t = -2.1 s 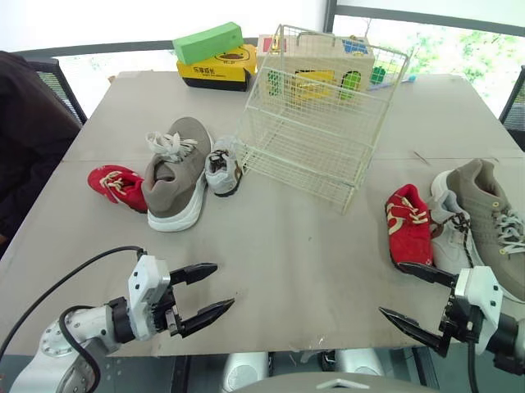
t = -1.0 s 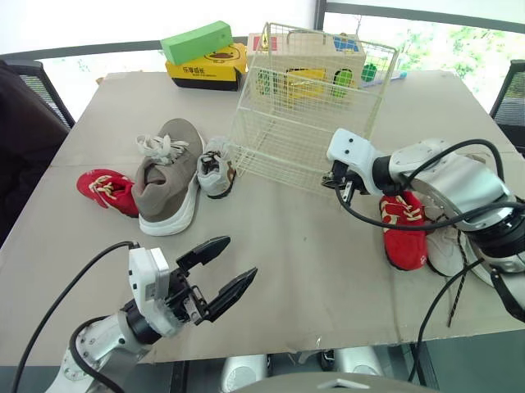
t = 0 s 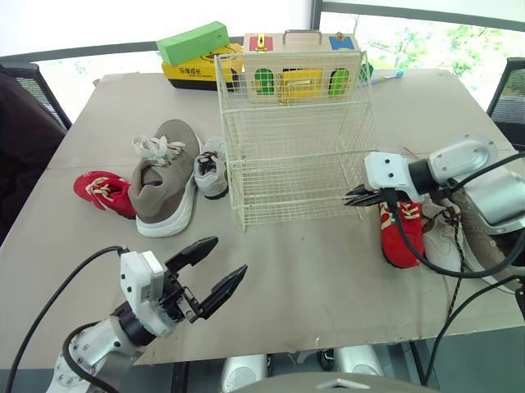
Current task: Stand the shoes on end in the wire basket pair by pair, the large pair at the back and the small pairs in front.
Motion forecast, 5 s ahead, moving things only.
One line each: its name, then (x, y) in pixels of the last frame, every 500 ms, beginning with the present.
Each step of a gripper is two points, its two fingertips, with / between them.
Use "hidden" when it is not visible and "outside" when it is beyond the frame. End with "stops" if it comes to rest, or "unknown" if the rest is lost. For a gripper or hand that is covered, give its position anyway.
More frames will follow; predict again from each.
white wire basket: (296, 139) (300, 140) (301, 140) (303, 141) (305, 141) (304, 141) (308, 140) (312, 140) (315, 139) (314, 138) (320, 135)
large grey sneaker: (166, 178) (169, 176) (168, 177) (167, 178) (169, 176) (168, 172) (166, 151) (164, 129) (171, 47) (358, 77) (394, 94)
large grey sneaker: (482, 221) (484, 223) (482, 222) (481, 221) (484, 223) (483, 222) (485, 224) (488, 226) (490, 226) stops
small white shoe: (443, 230) (445, 231) (444, 230) (442, 229) (444, 230) (444, 230) (447, 232) (450, 233) (452, 234) stops
small red shoe: (107, 194) (111, 192) (109, 192) (108, 193) (111, 192) (111, 191) (115, 189) (119, 186) (122, 185) (115, 185) (121, 183)
left gripper: (217, 237)/(247, 265) (212, 242)/(242, 269) (210, 242)/(241, 268) (209, 242)/(240, 268) (184, 235)/(218, 254) (126, 200)/(168, 198) (131, 183)/(161, 181) (135, 166)/(154, 163) (124, 76)/(147, 80) (292, 93)/(294, 121) (326, 94)/(317, 121)
right gripper: (345, 195)/(344, 204) (338, 204)/(336, 214) (342, 203)/(340, 213) (346, 203)/(345, 212) (329, 179)/(332, 223) (304, 166)/(299, 224) (299, 167)/(292, 223) (294, 167)/(285, 221) (301, 81)/(288, 139) (373, 44)/(368, 60) (419, 57)/(424, 74)

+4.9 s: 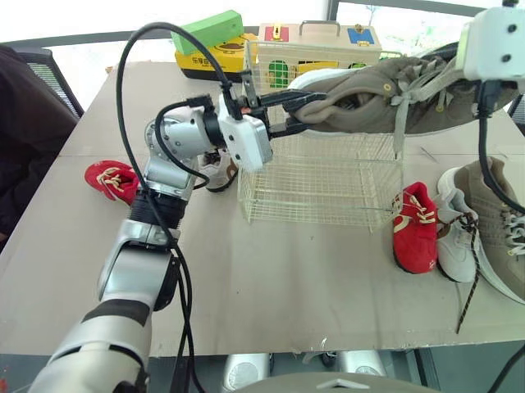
large grey sneaker: (398, 97) (377, 80) (357, 63) (349, 59) (355, 67) (387, 88) (315, 35) (297, 20) (292, 39) (287, 63) (283, 73)
large grey sneaker: (495, 227) (493, 225) (491, 224) (489, 223) (488, 223) (489, 223) (493, 226) (491, 225) (489, 223) (488, 220) (485, 219)
small white shoe: (455, 236) (454, 234) (452, 233) (451, 232) (450, 231) (450, 232) (453, 234) (452, 233) (450, 231) (449, 230) (447, 228)
left gripper: (326, 96)/(316, 124) (325, 87)/(323, 105) (324, 79)/(331, 86) (325, 77)/(336, 80) (330, 85)/(342, 88) (350, 106)/(360, 112) (266, 25)/(273, 30) (254, 7)/(261, 13) (251, 19)/(264, 34) (245, 32)/(265, 59) (262, 76)/(281, 111)
right gripper: (420, 57)/(427, 75) (414, 54)/(415, 70) (408, 50)/(403, 65) (406, 51)/(397, 66) (413, 62)/(403, 79) (448, 106)/(440, 126) outside (429, 84)/(394, 123) (425, 95)/(390, 133) (419, 108)/(385, 145) (434, 135)/(406, 164)

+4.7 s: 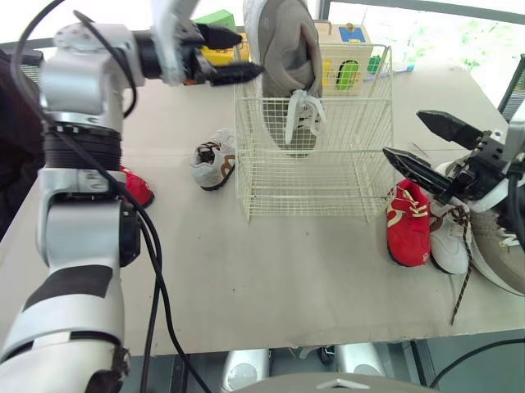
white wire basket: (314, 134) (311, 135) (308, 136) (307, 137) (313, 137) (300, 136) (302, 136) (309, 136) (307, 137) (309, 137) (321, 137)
large grey sneaker: (285, 72) (281, 73) (278, 74) (276, 76) (283, 77) (269, 76) (270, 75) (276, 75) (272, 76) (272, 76) (285, 75)
large grey sneaker: (487, 219) (483, 218) (480, 216) (480, 215) (496, 212) (469, 94) (395, 11) (357, 27) (346, 57) (332, 75) (345, 75)
small white shoe: (214, 160) (212, 162) (211, 164) (211, 165) (218, 165) (207, 168) (207, 166) (212, 164) (211, 165) (212, 165) (222, 163)
small white shoe: (449, 229) (445, 227) (442, 225) (441, 223) (446, 226) (437, 221) (441, 222) hidden hidden (445, 226) (454, 234)
small red shoe: (118, 183) (116, 187) (113, 190) (113, 193) (120, 190) (108, 198) (108, 197) (113, 193) (113, 193) (116, 192) (128, 185)
left gripper: (243, 38)/(265, 70) (276, 102)/(293, 139) (308, 166)/(320, 209) (333, 217)/(340, 265) (323, 216)/(329, 266) (314, 202)/(325, 246) (291, 184)/(311, 219) (266, 171)/(292, 204) (246, 164)/(274, 196) (223, 171)/(251, 197) (189, 169)/(220, 180)
right gripper: (417, 114)/(383, 150) (445, 149)/(422, 174) (473, 183)/(461, 198) (495, 211)/(492, 217) outside (463, 4)/(455, 12) (422, 2)/(413, 8) (387, 27)/(377, 34) (381, 70)/(364, 79) (395, 98)/(357, 111) (394, 125)/(360, 150)

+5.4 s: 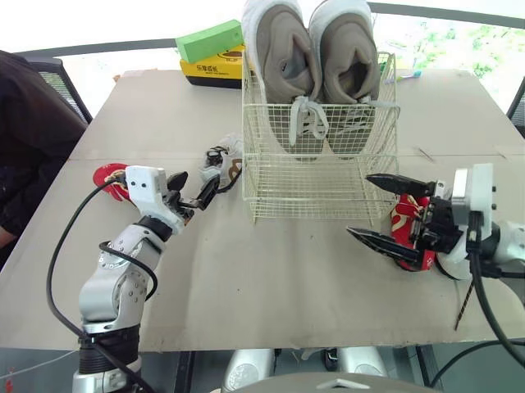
small white shoe: (222, 163) (223, 162) (179, 80) (234, 32) (317, 87) (354, 163) (345, 153) (341, 136) (342, 131) (342, 131) (320, 104)
left gripper: (187, 172)/(219, 175) (201, 179)/(224, 182) (168, 110)/(184, 109) (198, 53)/(217, 61) (254, 89)/(265, 110) (291, 132)/(288, 164) (296, 166)/(299, 178) (314, 155)/(319, 159) (320, 147)/(326, 151) (320, 143)/(326, 146) (299, 121)/(305, 125)
right gripper: (366, 177)/(346, 228) (360, 185)/(341, 238) (365, 170)/(342, 223) (410, 62)/(375, 132) (417, 60)/(387, 119) (391, 140)/(376, 169) (367, 156)/(357, 166) (359, 150)/(351, 156) (360, 147)/(352, 153) (360, 147)/(352, 152) (372, 151)/(350, 177)

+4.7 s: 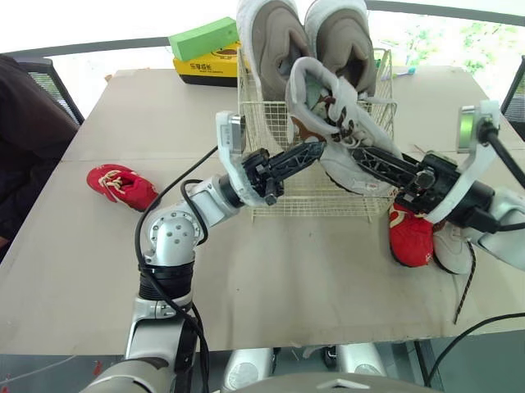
white wire basket: (316, 134) (316, 134) (316, 134) (316, 134) (316, 134) (316, 134) (317, 134) (314, 135) (311, 136) (308, 136) (305, 137)
large grey sneaker: (278, 73) (278, 73) (278, 73) (278, 73) (278, 73) (278, 73) (279, 73) (276, 73) (272, 74) (268, 75) (264, 77)
large grey sneaker: (340, 73) (340, 73) (340, 73) (340, 73) (340, 73) (340, 73) (341, 73) (337, 73) (333, 73) (329, 74) (326, 75)
small white shoe: (341, 130) (305, 86) (298, 104) (290, 121) (284, 135) (284, 135) (284, 135) (282, 135) (278, 136) (275, 137) (273, 139)
small white shoe: (450, 228) (450, 228) (450, 228) (449, 228) (449, 228) (449, 228) (453, 228) (424, 169) (388, 95) (357, 94) (331, 140)
small red shoe: (123, 188) (123, 188) (123, 188) (123, 188) (123, 188) (123, 188) (123, 188) (120, 189) (116, 191) (115, 193) (114, 194)
left gripper: (320, 142)/(326, 145) (285, 107)/(291, 111) (271, 107)/(280, 121) (258, 107)/(270, 131) (255, 122)/(267, 154) (295, 194)/(300, 230) (303, 218)/(307, 261) (286, 209)/(295, 249) (266, 195)/(279, 230) (262, 180)/(282, 211) (269, 164)/(296, 192)
right gripper: (359, 147)/(351, 152) (381, 155)/(349, 194) (400, 165)/(369, 207) (420, 175)/(390, 219) (441, 185)/(412, 228) (468, 195)/(435, 219) (462, 210)/(452, 220) (437, 165)/(429, 173) (408, 106)/(397, 115) (392, 104)/(370, 120) (384, 142)/(348, 167)

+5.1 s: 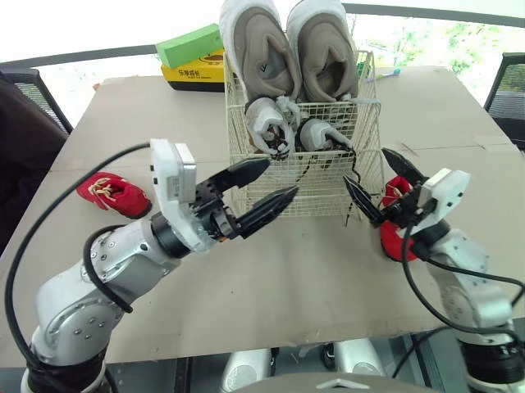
white wire basket: (304, 137) (308, 137) (311, 137) (314, 137) (317, 137) (317, 136) (316, 136) (314, 136) (310, 136) (305, 136) (310, 137)
large grey sneaker: (263, 77) (267, 77) (272, 76) (275, 76) (279, 75) (280, 74) (277, 74) (274, 73) (270, 73) (263, 73) (270, 76)
large grey sneaker: (325, 75) (329, 75) (334, 75) (338, 75) (341, 75) (342, 74) (340, 74) (337, 73) (334, 72) (327, 72) (333, 75)
small white shoe: (272, 139) (276, 139) (279, 138) (282, 137) (284, 137) (284, 136) (282, 136) (280, 136) (277, 136) (271, 137) (277, 137)
small white shoe: (326, 150) (329, 150) (332, 150) (335, 151) (337, 151) (337, 150) (336, 150) (333, 150) (330, 149) (325, 149) (330, 150)
small red shoe: (114, 195) (116, 193) (117, 191) (118, 187) (118, 183) (116, 181) (111, 182) (117, 182) (153, 199) (144, 213) (146, 211)
left gripper: (270, 161)/(299, 188) (207, 178)/(237, 190) (144, 194)/(176, 192) (126, 195)/(155, 188) (137, 185)/(161, 180) (132, 170)/(153, 170) (112, 161)/(127, 165) (125, 173)/(132, 173) (159, 202)/(165, 208) (137, 189)/(163, 204) (106, 237)/(150, 229)
right gripper: (382, 149)/(344, 177) (351, 166)/(329, 209) (319, 183)/(314, 242) (307, 187)/(308, 250) (307, 182)/(308, 243) (306, 176)/(306, 237) (305, 175)/(302, 235) (306, 178)/(301, 237) (303, 179)/(299, 239) (305, 190)/(306, 250) (306, 195)/(312, 254)

